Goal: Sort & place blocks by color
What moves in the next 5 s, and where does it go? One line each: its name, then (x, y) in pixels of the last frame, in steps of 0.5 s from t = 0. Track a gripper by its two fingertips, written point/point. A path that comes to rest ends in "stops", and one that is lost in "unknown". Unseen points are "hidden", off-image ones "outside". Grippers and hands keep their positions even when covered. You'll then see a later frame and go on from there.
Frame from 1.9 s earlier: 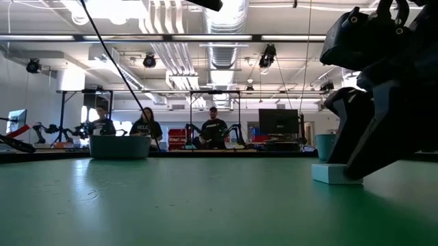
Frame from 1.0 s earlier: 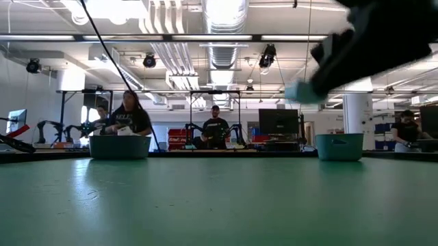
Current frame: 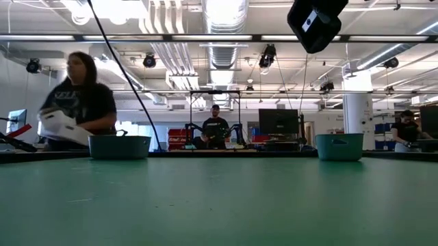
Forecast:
light blue block: hidden hidden (262, 1) (202, 44) hidden hidden hidden hidden hidden hidden hidden
robot's left gripper: outside outside outside (216, 29)/(215, 28) outside outside outside outside outside (178, 49)/(178, 49) (143, 48)/(143, 48)
robot's right gripper: outside outside outside (307, 21)/(300, 40) (304, 29)/(298, 45) (304, 29)/(298, 45) (304, 30)/(298, 45) (305, 31)/(298, 45) (303, 28)/(291, 36) (293, 41)/(285, 45) (308, 66)/(303, 69)

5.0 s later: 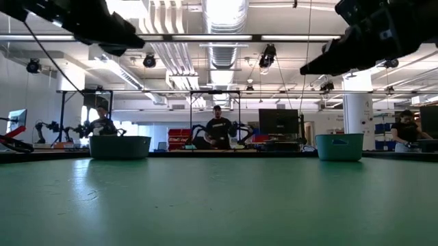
robot's left gripper: (143, 48)/(143, 48) (118, 40)/(118, 40) (107, 48)/(107, 48) (100, 52)/(100, 52) (98, 55)/(98, 55) (97, 57)/(97, 57) stops
robot's right gripper: (308, 66)/(303, 69) (331, 55)/(325, 60) (344, 55)/(337, 60) (351, 56)/(344, 60) (360, 55)/(353, 59) (361, 68)/(353, 71) stops

